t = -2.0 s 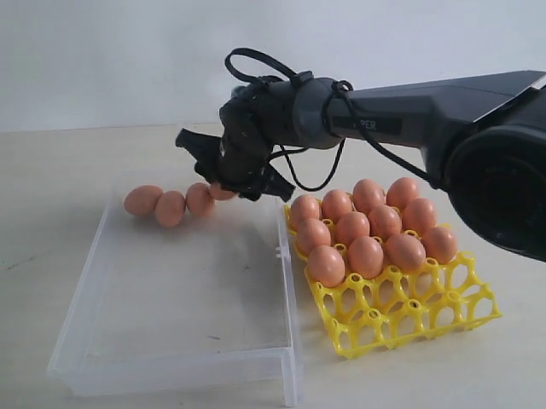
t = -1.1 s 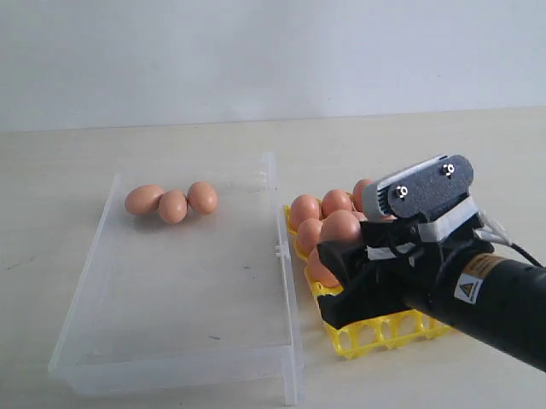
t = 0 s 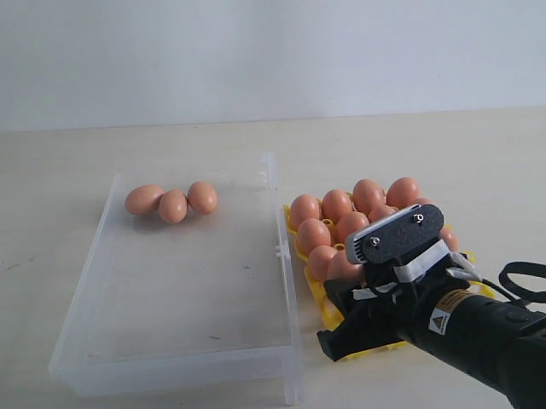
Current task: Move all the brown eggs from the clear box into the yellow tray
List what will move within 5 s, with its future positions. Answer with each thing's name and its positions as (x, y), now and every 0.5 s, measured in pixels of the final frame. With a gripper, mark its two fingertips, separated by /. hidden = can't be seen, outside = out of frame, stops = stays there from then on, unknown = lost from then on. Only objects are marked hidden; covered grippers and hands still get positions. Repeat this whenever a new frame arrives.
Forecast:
brown egg: (346, 270) (346, 299) stops
brown egg: (202, 198) (202, 198) (202, 198) (202, 198) (202, 198) (203, 197) (202, 193) (207, 177) (277, 180) (375, 251) (382, 280)
robot's right gripper: (328, 290)/(364, 269) (322, 295)/(369, 265) (305, 185)/(307, 184) (205, 182)/(231, 177) (184, 188)/(225, 177) (187, 203)/(226, 194) (189, 206)/(220, 198) (170, 189)/(204, 177) (266, 199)/(304, 179) (369, 271)/(410, 258) (359, 303)/(398, 293)

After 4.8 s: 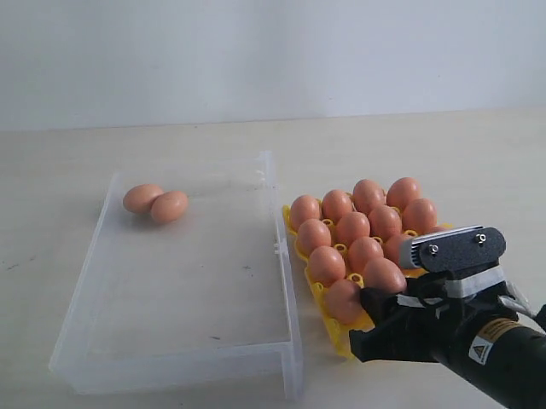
brown egg: (384, 279) (380, 281) (384, 291) stops
brown egg: (170, 207) (170, 207) (170, 207) (170, 207) (170, 207) (169, 208) (200, 185) (252, 147) (386, 217) (438, 253) (432, 263)
robot's right gripper: (363, 299)/(403, 288) (358, 302)/(398, 292) (365, 265)/(409, 248) (246, 209)/(247, 209) (147, 185)/(189, 210) (153, 193)/(186, 218) (157, 187)/(188, 199) (239, 164)/(277, 150) (413, 246)/(457, 240) (414, 261)/(457, 259) (406, 273)/(448, 270)

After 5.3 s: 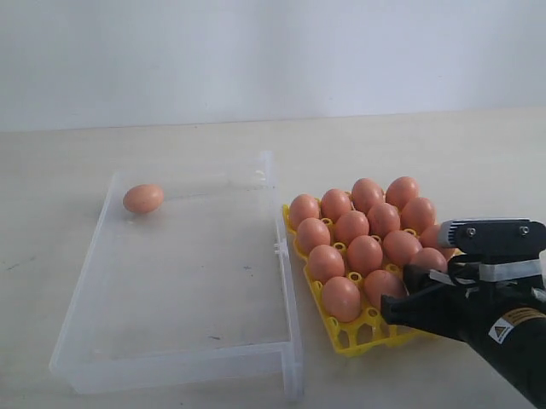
brown egg: (143, 199) (143, 199) (143, 199) (143, 199) (143, 199) (143, 199) (143, 199) (143, 199) (143, 199) (141, 200) (154, 196)
robot's right gripper: (405, 274)/(448, 272) (405, 277)/(451, 276) (432, 199)/(457, 197) (279, 167)/(280, 167) (141, 180)/(192, 188) (129, 167)/(164, 202) (130, 178)/(162, 212) (129, 181)/(160, 215) (136, 185)/(158, 209) (137, 184)/(157, 208) (140, 192)/(172, 198)

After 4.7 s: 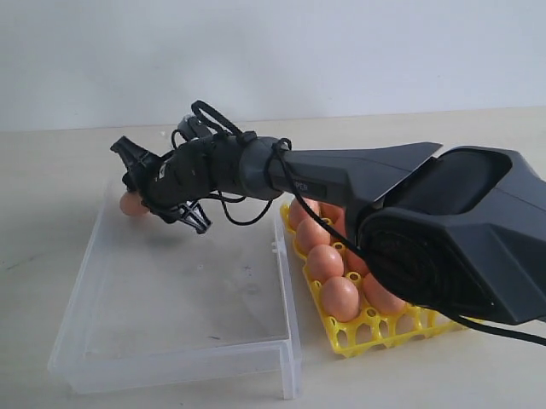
brown egg: hidden (428, 279) (428, 279) (428, 279) (426, 279) (424, 279) (424, 279) (424, 280) (422, 280) (416, 265) (414, 258)
brown egg: (138, 202) (165, 192) (267, 187) (391, 215) (461, 246) (466, 262) (461, 271) (458, 272) stops
robot's right gripper: (135, 187)/(157, 209) (154, 191)/(188, 188) (223, 170)/(260, 165) (413, 187)/(454, 186) (443, 239)/(484, 240) (453, 251)/(494, 253) (449, 252)/(501, 253) (395, 256)/(443, 244) (399, 282)/(437, 270) (397, 268)/(434, 257) (392, 257)/(428, 246)

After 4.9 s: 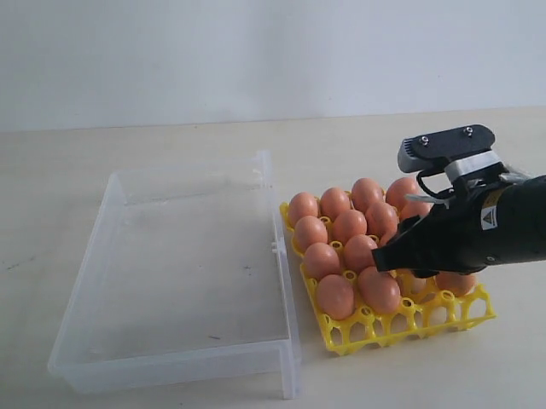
brown egg: (414, 256) (414, 267) (415, 275) hidden hidden (416, 281) stops
robot's right gripper: (391, 252)/(427, 242) (389, 262)/(425, 251) (386, 269)/(421, 256) (385, 289)/(439, 267) (448, 209)/(453, 208) (535, 141)/(536, 140) (537, 234)/(538, 234) outside outside stops

